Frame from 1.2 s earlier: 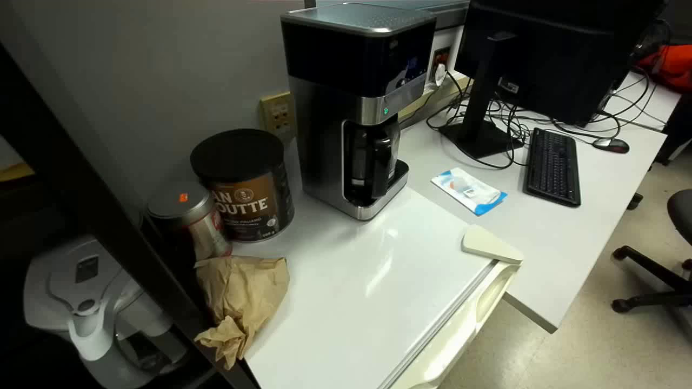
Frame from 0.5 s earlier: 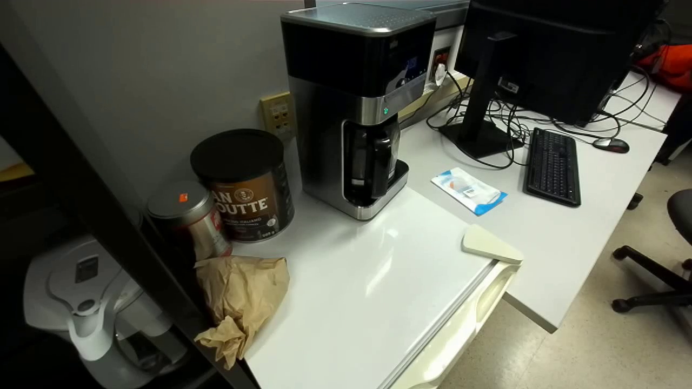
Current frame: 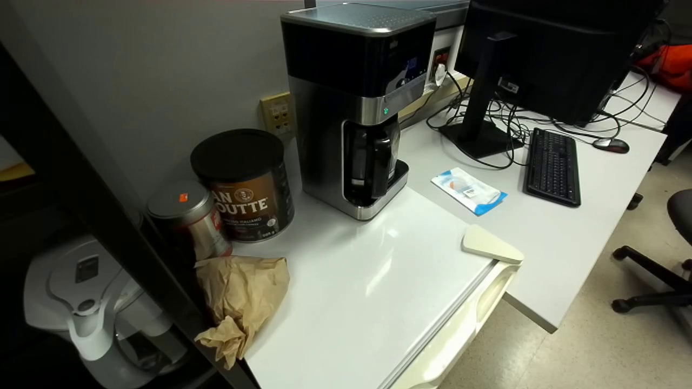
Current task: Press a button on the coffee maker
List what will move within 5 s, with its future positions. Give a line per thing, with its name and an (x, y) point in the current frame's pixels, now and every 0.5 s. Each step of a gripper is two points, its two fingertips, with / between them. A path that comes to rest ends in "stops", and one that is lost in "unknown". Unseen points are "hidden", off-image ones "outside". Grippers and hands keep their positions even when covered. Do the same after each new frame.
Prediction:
gripper: outside outside (659, 32)/(667, 60) (577, 50)/(577, 51) (517, 63)/(517, 64) (468, 71)/(468, 71) (443, 80)/(443, 80) (432, 77)/(432, 78) (427, 86)/(427, 87) stops

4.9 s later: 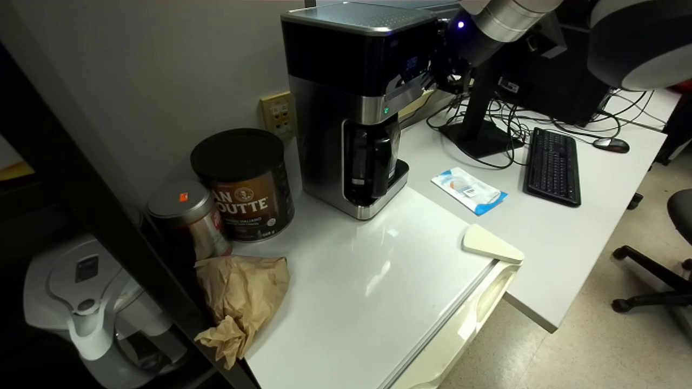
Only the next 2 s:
gripper: (424, 85)/(424, 86) (424, 85)/(424, 85) (424, 84)/(424, 84) (427, 63)/(427, 63) (430, 69)/(431, 69)

